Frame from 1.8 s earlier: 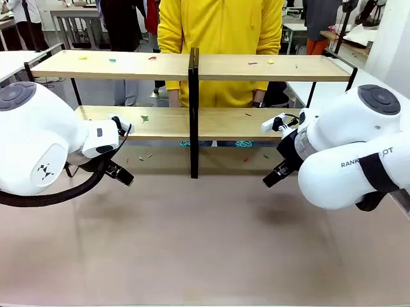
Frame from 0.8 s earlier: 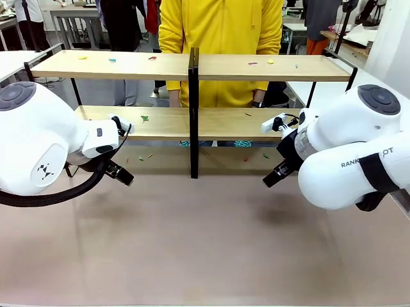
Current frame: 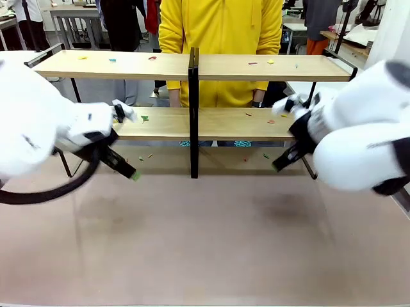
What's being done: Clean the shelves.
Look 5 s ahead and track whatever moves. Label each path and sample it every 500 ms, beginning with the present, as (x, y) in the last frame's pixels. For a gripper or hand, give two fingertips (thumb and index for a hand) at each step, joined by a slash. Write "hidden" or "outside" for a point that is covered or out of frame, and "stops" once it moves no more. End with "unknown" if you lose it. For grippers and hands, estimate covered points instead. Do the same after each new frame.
turquoise microfiber duster: (186, 142) (186, 142) (194, 141) (190, 82) (186, 23) hidden hidden hidden hidden (154, 12) (155, 12)
hand on the left: (181, 125)/(177, 130) (181, 125)/(177, 130) (186, 115)/(183, 122) (181, 67)/(176, 71) (176, 19)/(170, 20) (174, 0)/(167, 0) (176, 0)/(169, 0) (180, 1)/(173, 2) (181, 3)/(174, 6) (182, 4)/(174, 11) (183, 5)/(175, 13)
robot's left gripper: (136, 180)/(118, 165) (32, 79)/(17, 60) outside (25, 75)/(9, 66) (24, 68)/(0, 61) (26, 66)/outside (26, 67)/outside (26, 67)/outside (26, 67)/outside (26, 67)/outside (50, 47)/(31, 49)
robot's right gripper: (295, 154)/(272, 169) (380, 63)/(351, 83) (390, 55)/(362, 77) (386, 58)/(358, 76) (381, 62)/(354, 80) (375, 66)/(350, 84) (376, 64)/(350, 82) (382, 55)/(353, 63) (375, 57)/(344, 64) stops

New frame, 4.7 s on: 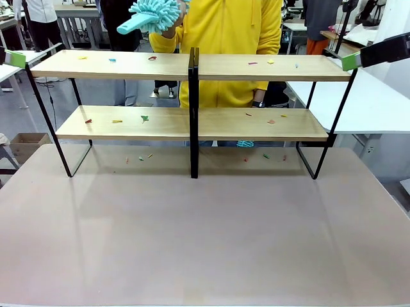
turquoise microfiber duster: (154, 12) (155, 12) (156, 12) (158, 13) (159, 13) (160, 13) (162, 10) (125, 6) (26, 1) hidden hidden
turquoise microfiber duster: (245, 141) (245, 141) (245, 141) (245, 141) (246, 141) (247, 141) (253, 141) (257, 141) (257, 141) (252, 147) (257, 147)
hand on the left: (182, 5)/(174, 13) (183, 5)/(175, 13) (184, 6)/(176, 13) (185, 6)/(177, 13) (186, 6)/(179, 14) (188, 6)/(180, 14) (193, 5)/(186, 12) (197, 36)/(191, 43) (190, 118)/(187, 126) (183, 142)/(178, 147) (186, 142)/(182, 147)
hand on the right: (250, 126)/(254, 132) (250, 126)/(254, 132) (250, 126)/(254, 132) (250, 126)/(254, 132) (251, 126)/(254, 133) (252, 127)/(255, 133) (257, 127)/(261, 134) (261, 129)/(265, 135) (261, 132)/(265, 138) (257, 142)/(261, 146) (253, 142)/(258, 146)
robot's left gripper: (26, 67)/outside (77, 10)/(69, 27) (83, 10)/(77, 30) (124, 7)/(115, 36) (146, 8)/(136, 40) (150, 21)/(146, 35) (151, 22)/(150, 26) (151, 24)/(150, 28) (10, 8)/(10, 12) outside outside

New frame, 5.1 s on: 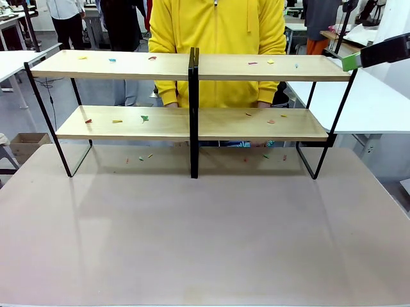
turquoise microfiber duster: hidden hidden hidden (10, 58) (51, 130) (10, 163) hidden (0, 67) (3, 158) (18, 133) (64, 62)
turquoise microfiber duster: (258, 147) (231, 104) (205, 61) (179, 18) (170, 29) (143, 34) (101, 30) (62, 36) (72, 34) (108, 51) (156, 89)
yellow paper scrap: (83, 58) (83, 58) (83, 58) (83, 58) (83, 58) (83, 58) (79, 58) (34, 68) hidden hidden (72, 164)
blue paper scrap: (112, 60) (112, 60) (112, 60) (112, 60) (112, 60) (112, 60) hidden hidden hidden hidden (70, 169)
red paper scrap: (152, 58) (152, 58) (152, 58) (152, 58) (152, 58) hidden hidden hidden hidden hidden (54, 174)
hand on the left: (186, 142)/(183, 147) (178, 98)/(175, 107) (170, 53)/(167, 66) (161, 9)/(159, 26) (165, 9)/(160, 22) (147, 10)/(139, 13) (110, 4)/(116, 14) (83, 10)/(90, 21) (93, 9)/(100, 21) (110, 23)/(111, 34) (137, 59)/(131, 67)
hand on the right: (252, 142)/(257, 146) (253, 137)/(257, 142) (254, 131)/(257, 137) (254, 126)/(258, 132) (254, 127)/(257, 133) (252, 127)/(256, 134) (251, 128)/(254, 134) (249, 128)/(252, 134) (248, 128)/(251, 134) (246, 128)/(250, 134) (244, 129)/(247, 135)

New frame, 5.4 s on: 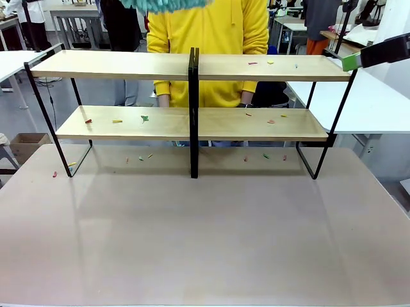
turquoise microfiber duster: (154, 0) (163, 0) (220, 15) (216, 29) (227, 46) (244, 55) (258, 63) (250, 85) (221, 63) (110, 15) hidden
turquoise microfiber duster: (176, 142) hidden (170, 133) (160, 79) (144, 92) (93, 97) (87, 106) (159, 122) hidden hidden (202, 128)
magenta paper scrap: (252, 63) (252, 63) (252, 63) (252, 63) (252, 63) hidden hidden (280, 200) (276, 200) stops
yellow paper scrap: (270, 61) (270, 61) (270, 61) (270, 61) (270, 61) (273, 62) (288, 83) (305, 172) (316, 196) stops
blue paper scrap: (297, 66) (297, 66) (297, 66) (297, 66) (297, 66) (297, 66) (297, 86) (298, 187) (298, 210) stops
yellow paper scrap: (117, 121) (117, 121) (117, 121) (117, 121) (117, 121) hidden (60, 166) stops
green paper scrap: (145, 118) (145, 118) (145, 118) (145, 118) (143, 118) hidden (48, 161) stops
hand on the left: (171, 125)/(167, 131) (167, 141)/(163, 146) (160, 111)/(155, 116) (145, 52)/(140, 60) (150, 59)/(144, 67) (122, 61)/(118, 71) (122, 70)/(118, 84) (148, 93)/(146, 102) (168, 132)/(165, 138) (170, 141)/(166, 146) (182, 107)/(178, 114)
hand on the right: (238, 132)/(240, 140) (236, 141)/(240, 146) (236, 137)/(239, 143) (239, 127)/(242, 134) (247, 127)/(250, 134) (244, 127)/(247, 134) (243, 127)/(246, 134) (242, 128)/(245, 134) (239, 138)/(243, 144) (244, 141)/(247, 146) (245, 133)/(249, 139)
robot's left gripper: outside outside (214, 21)/(209, 25) (212, 43)/(208, 47) (221, 64)/(216, 66) (239, 68)/(234, 70) (248, 81)/(243, 83) (220, 83)/(215, 86) (188, 60)/(185, 64) (20, 5)/(22, 13) outside

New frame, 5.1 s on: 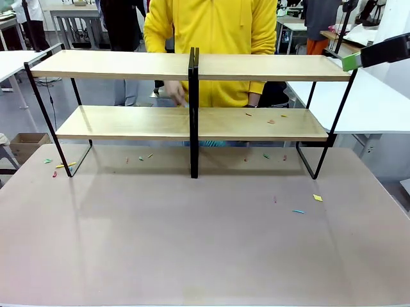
turquoise microfiber duster: hidden hidden hidden hidden (24, 146) (69, 233) (108, 192) (142, 171) (158, 178) (154, 172) (154, 168)
turquoise microfiber duster: (202, 128) (227, 87) (239, 97) (275, 101) (295, 104) (294, 100) (258, 93) (222, 108) (187, 132) (180, 141) (179, 138)
dark red paper scrap: (249, 114) (249, 114) (249, 114) hidden hidden hidden (334, 162) stops
yellow paper scrap: (284, 116) (284, 116) (284, 116) hidden hidden hidden (317, 159) stops
hand on the left: (185, 98)/(181, 106) (211, 59)/(205, 67) (238, 68)/(231, 76) (262, 76)/(257, 87) (277, 79)/(272, 89) (270, 79)/(265, 87) (234, 82)/(228, 88) (203, 98)/(197, 104) (174, 120)/(170, 126) (172, 132)/(167, 138) (172, 127)/(167, 133)
hand on the right: (245, 131)/(249, 138) (257, 127)/(260, 134) (265, 126)/(268, 133) (270, 125)/(274, 131) (273, 125)/(276, 131) (274, 125)/(277, 132) (273, 126)/(276, 132) (264, 126)/(267, 133) (252, 127)/(256, 134) (253, 136)/(257, 142) (255, 131)/(258, 138)
robot's left gripper: outside outside outside outside outside outside (80, 204)/(77, 207) (148, 194)/(144, 197) (151, 200)/(148, 202) (154, 187)/(151, 189) (156, 186)/(153, 187)

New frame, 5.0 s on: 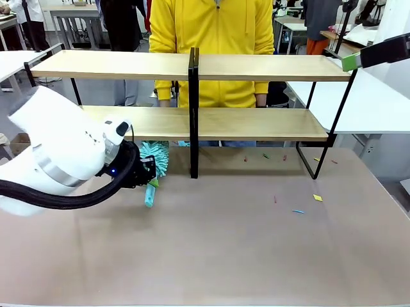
turquoise microfiber duster: (154, 168) (153, 169) (131, 166) (121, 186) (109, 196) (93, 189) (78, 182) (58, 122) (3, 96) (19, 99) (22, 110)
turquoise microfiber duster: (179, 138) (202, 130) (218, 107) (236, 124) (254, 133) (272, 131) (290, 129) (277, 122) (205, 130) hidden hidden
green paper scrap: (266, 156) (266, 156) (266, 156) (266, 156) (266, 156) hidden hidden (304, 153) stops
red paper scrap: (284, 157) (284, 157) (284, 157) (284, 157) (288, 157) (299, 156) (309, 155) stops
hand on the left: (172, 127)/(167, 133) (187, 100)/(182, 106) (212, 83)/(205, 89) (232, 97)/(225, 103) (249, 104)/(243, 110) (262, 102)/(257, 108) (276, 100)/(271, 106) (258, 93)/(253, 101) (192, 113)/(187, 120) (183, 139)/(180, 145) (181, 142)/(177, 146)
hand on the right: (255, 131)/(258, 138) (254, 127)/(257, 134) (263, 127)/(266, 133) (266, 125)/(269, 131) (269, 124)/(272, 130) (270, 124)/(274, 130) (272, 124)/(275, 130) (273, 125)/(276, 131) (268, 128)/(272, 134) (254, 141)/(257, 146) (256, 143)/(259, 147)
robot's left gripper: (156, 186)/(153, 187) (155, 192)/(152, 194) (146, 192)/(143, 195) (133, 214)/(129, 216) (81, 229)/(75, 231) (55, 221)/(51, 222) (16, 220)/(15, 221) outside outside outside outside

